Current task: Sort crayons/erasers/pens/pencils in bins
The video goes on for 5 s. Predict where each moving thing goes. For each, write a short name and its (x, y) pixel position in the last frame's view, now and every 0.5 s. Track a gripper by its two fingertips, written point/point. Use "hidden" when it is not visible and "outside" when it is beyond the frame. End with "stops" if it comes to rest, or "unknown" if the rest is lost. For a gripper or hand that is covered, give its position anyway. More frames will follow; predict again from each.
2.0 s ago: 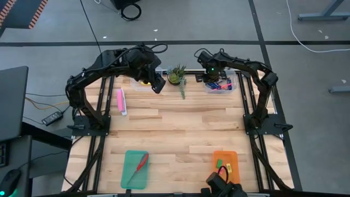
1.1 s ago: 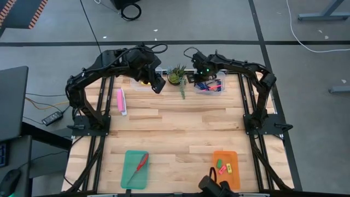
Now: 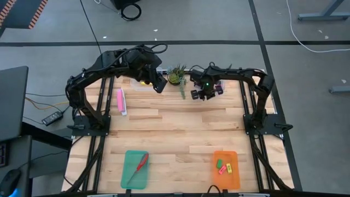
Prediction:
robot's left gripper: (164, 79)/(166, 81) (165, 82)/(167, 84) (152, 88)/(154, 90) (138, 80)/(141, 81) (124, 91)/(131, 92) (117, 97)/(125, 98) (114, 103)/(124, 103) (115, 101)/(124, 100) (116, 104)/(125, 103) (120, 102)/(125, 101) (123, 101)/(128, 101)
robot's right gripper: (203, 101)/(207, 100) (209, 91)/(212, 91) (208, 91)/(212, 91) (208, 86)/(212, 86) (218, 82)/(220, 80) (214, 85)/(217, 84) (210, 92)/(213, 91) stops

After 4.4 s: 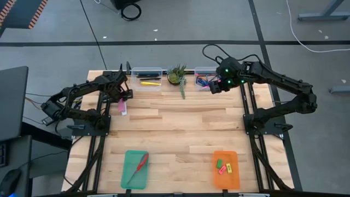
pink and white stapler: (121, 101) (123, 104) (125, 105) hidden hidden hidden (132, 169) stops
robot's left gripper: (120, 102)/(125, 101) (122, 103)/(127, 103) (126, 109)/(131, 109) (128, 147)/(134, 147) (130, 163)/(136, 163) (126, 166)/(132, 167) (128, 167)/(135, 168) (133, 166)/(143, 168) (146, 156)/(155, 157) (158, 151)/(165, 153) (153, 137)/(159, 139)
robot's right gripper: (210, 91)/(213, 90) (210, 91)/(213, 90) (210, 93)/(212, 91) (210, 94)/(212, 91) (212, 97)/(214, 94) (212, 100)/(213, 97) stops

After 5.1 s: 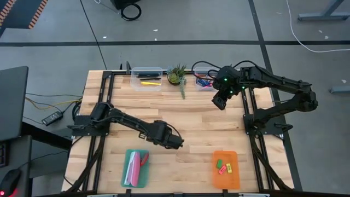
robot's left gripper: (154, 138)/(159, 140) (146, 147)/(152, 150) (144, 153)/(149, 156) (140, 152)/(146, 155) (147, 145)/(153, 148) (155, 118)/(161, 121) (170, 95)/(173, 100) (148, 98)/(148, 98) (133, 102)/(133, 102) stops

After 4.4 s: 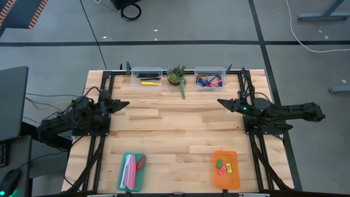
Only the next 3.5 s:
robot's left gripper: (130, 103)/(130, 103) (131, 100)/(131, 100) (137, 106)/(137, 107) stops
robot's right gripper: (217, 99)/(217, 99) (217, 103)/(217, 103) (215, 109)/(215, 109) (213, 116)/(213, 116) stops

